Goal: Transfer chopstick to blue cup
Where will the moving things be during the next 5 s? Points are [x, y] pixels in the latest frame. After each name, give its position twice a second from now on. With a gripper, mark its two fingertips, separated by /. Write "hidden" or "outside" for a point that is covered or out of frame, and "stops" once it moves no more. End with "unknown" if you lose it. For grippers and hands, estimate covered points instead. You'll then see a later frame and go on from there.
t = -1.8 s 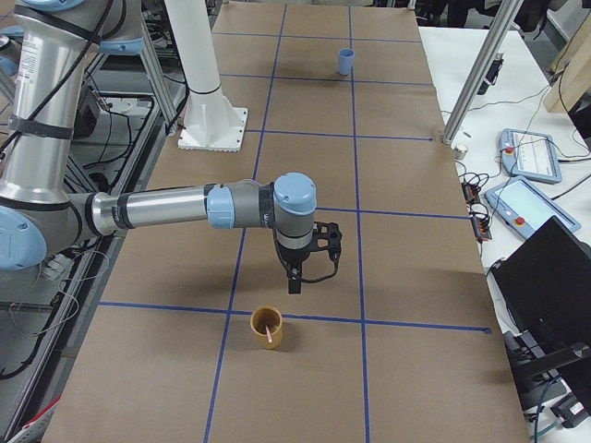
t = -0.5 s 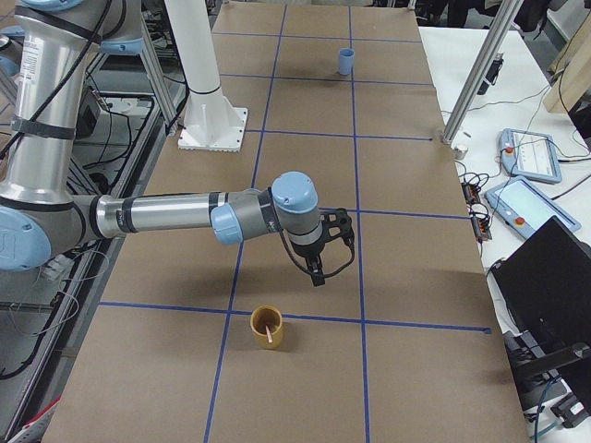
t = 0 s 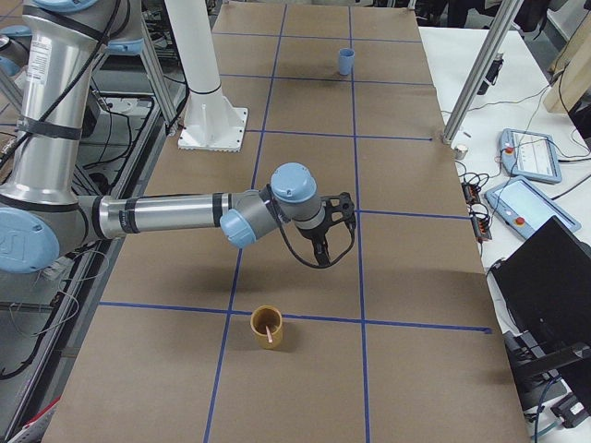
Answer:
blue cup: [345, 62] [345, 62] [345, 62] [342, 63] [338, 71] [331, 89] [325, 102] [318, 113] [312, 123] stops
robot's left gripper: outside/[354, 6] [347, 35]/[346, 42] [341, 48]/[340, 57] [339, 58]/[339, 61] [341, 60]/[341, 61] [337, 76]/[337, 77] [316, 106]/[316, 106] [310, 117]/[310, 118] [313, 107]/[314, 114] [339, 65]/[339, 74] [356, 24]/[352, 32]
robot's right gripper: [321, 229]/[326, 258] [326, 204]/[325, 229] [327, 201]/[325, 224] [327, 200]/[326, 223] [327, 200]/[326, 223] [327, 200]/[326, 223] [327, 200]/[326, 223] [326, 200]/[326, 223] [327, 199]/[327, 222] [329, 209]/[330, 234] [308, 251]/[311, 280]

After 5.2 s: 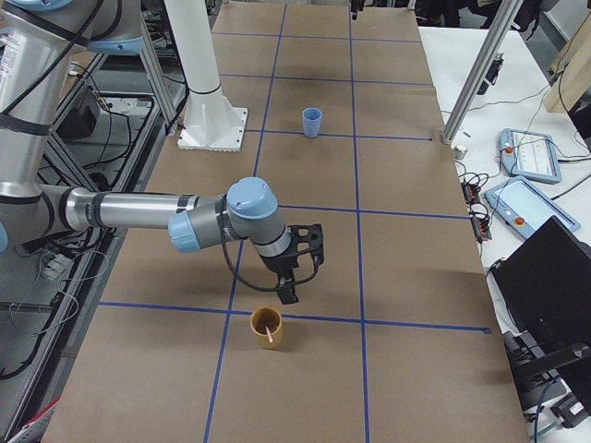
pink chopstick: [269, 333] [269, 333] [269, 333] [269, 333] [270, 333] [273, 332] [275, 331] [278, 326] [282, 320] [288, 312] [308, 289]
robot's right gripper: [295, 270]/[294, 302] [278, 303]/[262, 338] [290, 310]/[270, 344] [289, 308]/[270, 341] [282, 318]/[264, 350] [282, 326]/[276, 337] [287, 325]/[286, 328] [292, 317]/[291, 319] [298, 307]/[297, 310] [301, 301]/[300, 305] [328, 283]/[328, 286]

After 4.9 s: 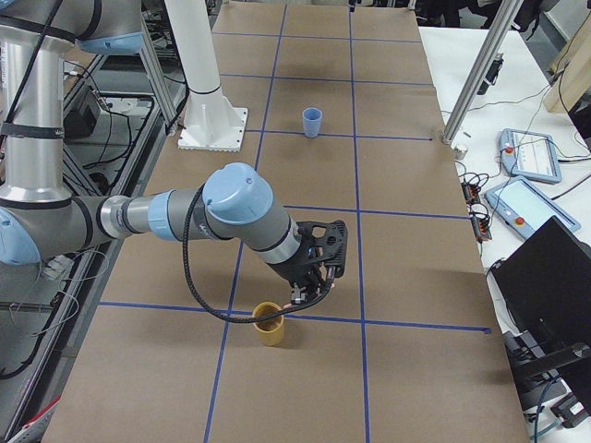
pink chopstick: [302, 298] [349, 232] [350, 177] [347, 124] [339, 97] [325, 103] [321, 107] [319, 111] [317, 115] stops
robot's left gripper: [354, 6]/[348, 14] outside/[352, 3] outside outside outside outside stops
robot's right gripper: [322, 287]/[322, 291] [367, 224]/[366, 227] [379, 149]/[379, 152] [365, 97]/[365, 99] [345, 86]/[344, 87] [333, 93]/[332, 94] [324, 101]/[323, 102] [327, 90]/[323, 98] [354, 85]/[350, 103] [372, 141]/[377, 163] [346, 233]/[355, 264]

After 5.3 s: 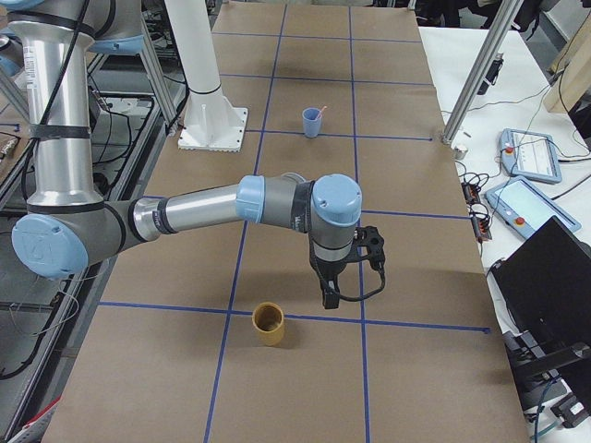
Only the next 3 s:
robot's right gripper: [322, 267]/[328, 302] [302, 286]/[303, 322] [295, 290]/[294, 327] [293, 296]/[293, 333] [304, 295]/[302, 332] [306, 292]/[305, 328] [313, 287]/[313, 322]

